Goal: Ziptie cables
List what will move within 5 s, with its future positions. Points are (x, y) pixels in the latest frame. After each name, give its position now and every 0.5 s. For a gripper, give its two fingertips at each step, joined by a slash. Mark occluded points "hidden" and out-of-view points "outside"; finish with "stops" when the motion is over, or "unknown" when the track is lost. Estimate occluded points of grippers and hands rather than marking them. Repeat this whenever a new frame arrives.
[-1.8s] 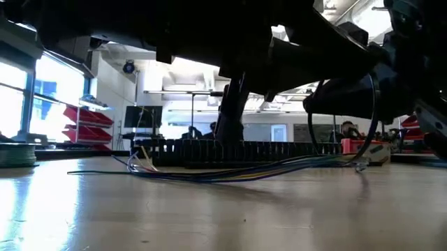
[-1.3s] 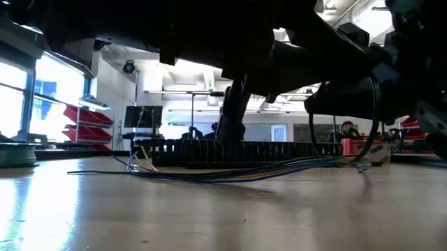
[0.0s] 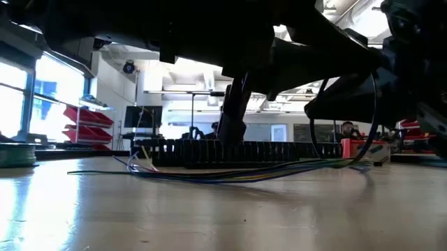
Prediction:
multicolored wire bundle: (242, 170) (243, 169) (243, 170) (246, 173) (249, 176) (249, 175) (251, 175) (253, 176) (242, 175) (234, 174) (228, 173)
black zip tie: (344, 119) (346, 118) (347, 125) (346, 136) (343, 145) (345, 144) (350, 144) (341, 145) (324, 143) (315, 142) (308, 143)
left gripper: (379, 58)/(376, 66) (378, 58)/(375, 66) (370, 76)/(367, 84) (367, 92)/(364, 101) (370, 99)/(367, 110) (373, 96)/(370, 107) (373, 93)/(370, 103) (363, 98)/(359, 106) (350, 118)/(345, 124) (345, 126)/(340, 133) (343, 131)/(338, 138)
right gripper: (305, 107)/(309, 116) (309, 97)/(312, 106) (318, 87)/(322, 97) (325, 81)/(331, 95) (328, 80)/(337, 98) (332, 77)/(340, 93) (335, 71)/(340, 82) (327, 74)/(337, 89) (353, 90)/(382, 74) (349, 99)/(373, 84) (337, 104)/(348, 103)

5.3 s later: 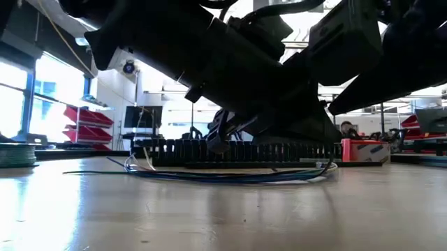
multicolored wire bundle: (225, 173) (241, 169) (256, 169) (269, 178) (274, 181) (274, 181) (274, 181) (274, 181) (274, 181) (268, 180) (262, 179)
black zip tie: (304, 143) (327, 137) (344, 135) (352, 137) (355, 138) (356, 138) (357, 138) (359, 138) (360, 139) (353, 134) (346, 129)
left gripper: (342, 135)/(337, 142) (373, 112)/(358, 123) (389, 94)/(365, 107) (379, 81)/(352, 95) (375, 79)/(359, 89) (371, 77)/(365, 83) (372, 74)/(366, 81) (374, 74)/(367, 83) (377, 75)/(369, 85) (370, 68)/(363, 77) (363, 60)/(357, 68)
right gripper: (329, 107)/(333, 114) (350, 90)/(356, 103) (363, 78)/(370, 93) (364, 74)/(369, 84) (368, 70)/(372, 79) (367, 67)/(371, 76) (366, 67)/(370, 77) (368, 67)/(372, 78) (370, 67)/(374, 79) (362, 61)/(367, 72) (354, 54)/(359, 65)

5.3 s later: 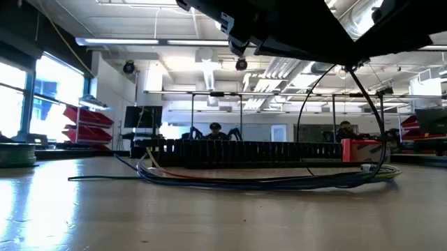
multicolored wire bundle: (258, 178) (257, 178) (254, 177) (223, 169) (223, 175) (223, 177) (262, 182) (300, 186) (296, 188) (283, 190) (269, 192)
black zip tie: (342, 125) (340, 125) (337, 121) (325, 116) (331, 127) (331, 128) (379, 148) (427, 167) (433, 172) (428, 173) (424, 174)
left gripper: (358, 56)/(353, 63) (357, 60)/(351, 67) (346, 72)/(340, 80) (339, 87)/(334, 96) (345, 102)/(339, 111) (345, 103)/(339, 112) (336, 111)/(330, 118) (328, 118)/(321, 125) (307, 106)/(298, 112) (283, 89)/(271, 93) (258, 72)/(244, 75)
right gripper: (349, 50)/(355, 61) (349, 54)/(354, 64) (386, 67)/(390, 75) outside outside (361, 107)/(393, 109) outside outside outside outside outside

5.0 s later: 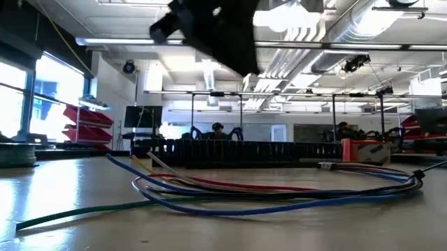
black zip tie: (424, 174) (431, 177) (434, 178) (434, 178) (434, 178) (434, 178) hidden hidden hidden hidden hidden
black slotted cable duct: (247, 153) (247, 153) (246, 140) (244, 108) (242, 75) (203, 76) (267, 144) (240, 154) (235, 155) stops
long black duct cover: (284, 165) (284, 165) (286, 165) (293, 166) (299, 166) stops
left gripper: (258, 72)/(244, 75) (242, 118)/(234, 118) (226, 129)/(221, 127) (211, 88)/(205, 85) (195, 47)/(189, 43) (154, 58)/(147, 54) (175, 143)/(166, 140) (175, 120)/(169, 117) (222, 49)/(234, 24) (250, 23)/(257, 9) (288, 51)/(261, 70)
right gripper: outside outside (381, 66)/(393, 93) outside outside outside outside outside (422, 145)/(433, 142) (417, 162)/(439, 162) (414, 160)/(429, 164)

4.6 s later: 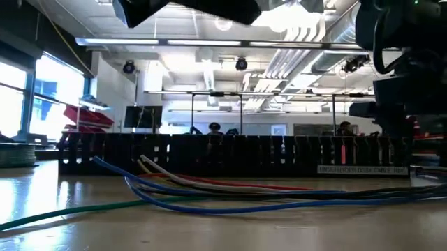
multicolored wire bundle: (278, 194) (265, 195) (260, 187) (255, 149) (248, 96) (242, 42) (241, 59) (241, 94) (238, 127) (225, 151) (225, 151)
black zip tie: hidden hidden (430, 98) (405, 78) (364, 45) (324, 12) (295, 37) (268, 77) (249, 105) (258, 91) (262, 96)
left gripper: (254, 21)/(258, 11) (297, 59)/(262, 85) (390, 119)/(330, 131) (384, 89)/(317, 111) (290, 94)/(251, 107) (197, 99)/(185, 103) (138, 117)/(131, 117) (88, 138)/(81, 136) (43, 155)/(36, 151) (18, 158)/(11, 153) (20, 124)/(1, 113)
right gripper: (416, 166)/(440, 167) (413, 159)/(426, 163) outside outside outside outside outside outside (360, 108)/(377, 112) (376, 127)/(391, 127) (375, 135)/(387, 133)

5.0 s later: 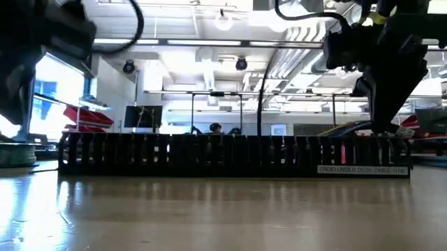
multicolored wire bundle: (225, 151) (213, 155) (211, 158) (210, 159) (210, 159) (210, 159) (210, 159) (210, 159) (210, 159) (210, 159) (214, 159)
black zip tie: (262, 96) (242, 73) (245, 76) (245, 76) (244, 75) (244, 75) (244, 75) (244, 75) (244, 75) (244, 75) (233, 75)
black slotted cable duct: (235, 155) (221, 156) (219, 156) (219, 156) (219, 156) (219, 156) (219, 156) (219, 156) (219, 156) (219, 156) (223, 156)
long black duct cover: (299, 166) (299, 166) (299, 166) (299, 166) (299, 166) (299, 166) (299, 166) (301, 166) (312, 164) (334, 159) (346, 168)
left gripper: (20, 124)/(1, 113) (85, 61)/(77, 56) (109, 56)/(100, 57) (129, 71)/(120, 74) (148, 99)/(138, 102) (212, 105)/(202, 111) (205, 124)/(197, 128) (193, 107)/(188, 110) (191, 75)/(184, 79) (163, 112)/(158, 117) (149, 143)/(140, 144)
right gripper: (375, 135)/(387, 133) (367, 153)/(377, 153) (348, 128)/(355, 129) (329, 116)/(335, 118) (312, 113)/(315, 116) (289, 139)/(302, 144) (293, 152)/(318, 158) (293, 159)/(308, 164) (306, 161)/(314, 165) (328, 157)/(337, 160) (342, 165)/(351, 168)

